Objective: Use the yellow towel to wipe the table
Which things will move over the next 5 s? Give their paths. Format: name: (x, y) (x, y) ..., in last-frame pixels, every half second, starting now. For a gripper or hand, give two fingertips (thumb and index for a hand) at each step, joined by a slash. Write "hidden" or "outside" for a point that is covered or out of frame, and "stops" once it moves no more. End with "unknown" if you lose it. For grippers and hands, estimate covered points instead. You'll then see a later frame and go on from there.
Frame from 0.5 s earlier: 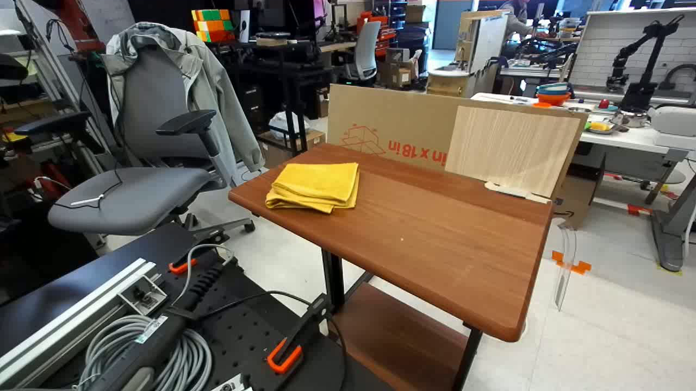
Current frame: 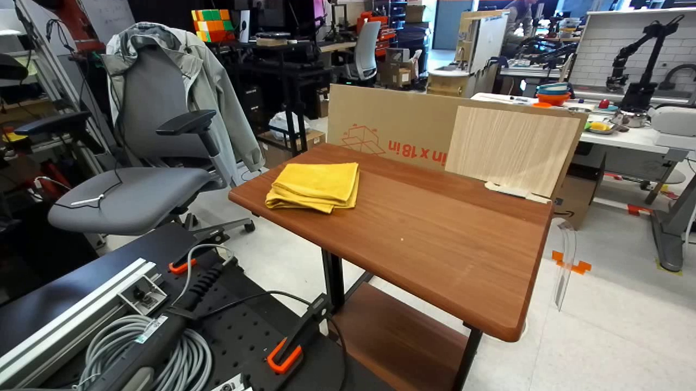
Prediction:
yellow towel: (314, 186) (314, 186) (314, 186) (315, 186) (323, 189) (332, 192) (361, 208) (440, 253) (443, 238) (455, 209) (394, 176)
human hand on the left: outside outside outside (578, 81)/(569, 91) (586, 63)/(580, 74) (593, 44)/(590, 56) (599, 31)/(597, 44) (598, 32)/(596, 45) (595, 38)/(593, 50) (580, 52)/(576, 64) (560, 40)/(556, 53)
gripper: outside outside (282, 92)/(282, 73) (282, 108)/(286, 89) (324, 179)/(334, 156) (333, 197)/(345, 174) (373, 222)/(391, 198) (449, 295)/(484, 266) (445, 267)/(481, 245) (456, 239)/(495, 228) (397, 199)/(423, 186)

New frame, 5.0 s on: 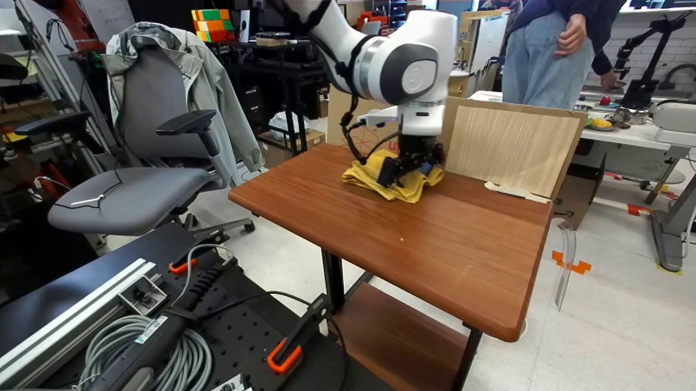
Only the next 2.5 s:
yellow towel: (394, 176) (351, 175) (317, 180) (361, 224) (413, 256) (433, 264)
human hand on the left: (560, 40)/(556, 53) (570, 51)/(564, 63) (583, 63)/(577, 75) (583, 87)/(582, 99) outside outside
gripper: (397, 199)/(423, 186) (328, 179)/(347, 165) (326, 197)/(345, 184) (364, 244)/(394, 230) (418, 290)/(464, 277) (423, 209)/(462, 194)

